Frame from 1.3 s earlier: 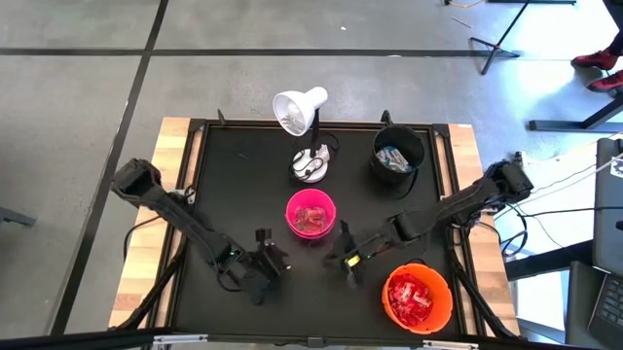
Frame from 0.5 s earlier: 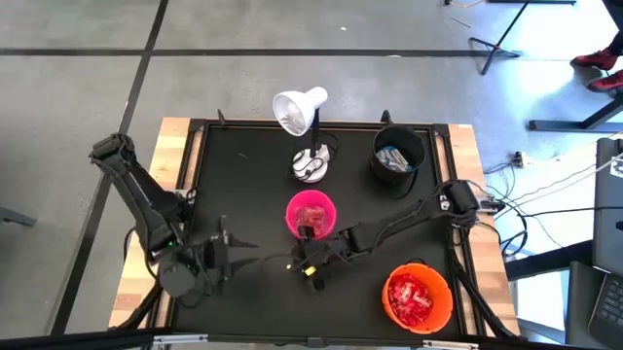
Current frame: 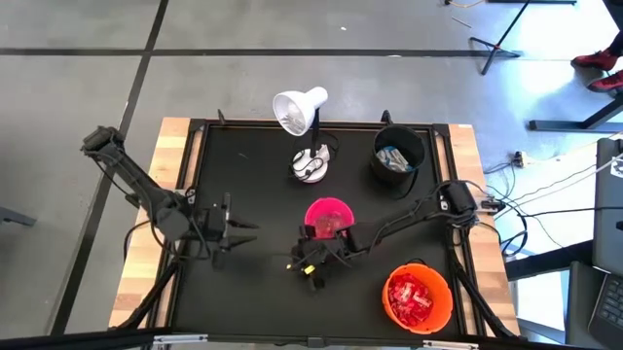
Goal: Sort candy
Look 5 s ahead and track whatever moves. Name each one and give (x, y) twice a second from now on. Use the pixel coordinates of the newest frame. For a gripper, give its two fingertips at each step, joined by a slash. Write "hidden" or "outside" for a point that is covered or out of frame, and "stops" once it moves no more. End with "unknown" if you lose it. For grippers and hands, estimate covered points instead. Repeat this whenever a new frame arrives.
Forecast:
tiny pale candy piece: (288, 266) hidden hidden hidden hidden hidden hidden hidden (290, 286) stops
right gripper: (291, 259)/(293, 270) (290, 260)/(292, 271) (288, 261)/(290, 271) (287, 263)/(289, 271) (287, 264)/(289, 270) (287, 265)/(288, 269) (285, 270)/(286, 274) (294, 274)/(295, 278) (316, 276)/(319, 285) (314, 278)/(317, 294) (294, 272)/(297, 286)

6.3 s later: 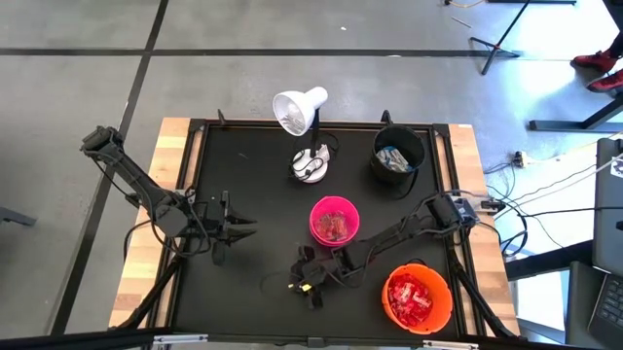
left gripper: (257, 222)/(257, 231) (257, 221)/(257, 231) (257, 221)/(257, 231) (257, 221)/(257, 230) (257, 221)/(257, 230) (257, 221)/(257, 230) (257, 221)/(257, 230) (257, 221)/(257, 230) (254, 201)/(253, 213) (249, 168)/(247, 184) (233, 160)/(229, 174)
right gripper: (291, 277)/(294, 290) (291, 279)/(293, 289) (290, 280)/(292, 288) (290, 282)/(291, 287) (308, 282)/(309, 287) (326, 283)/(327, 287) (391, 294)/(393, 298) (410, 293)/(411, 298) (418, 249)/(420, 269) (427, 199)/(430, 221) (431, 175)/(432, 188)

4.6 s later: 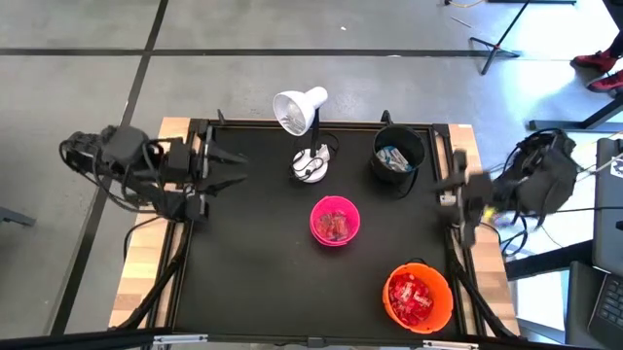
left gripper: (248, 161)/(246, 178) (229, 159)/(225, 173) (233, 169)/(230, 181) (236, 179)/(236, 190) (238, 180)/(239, 189) stops
right gripper: (428, 189)/(432, 211) (431, 171)/(432, 182) (428, 178)/(428, 189) (425, 185)/(425, 197) stops

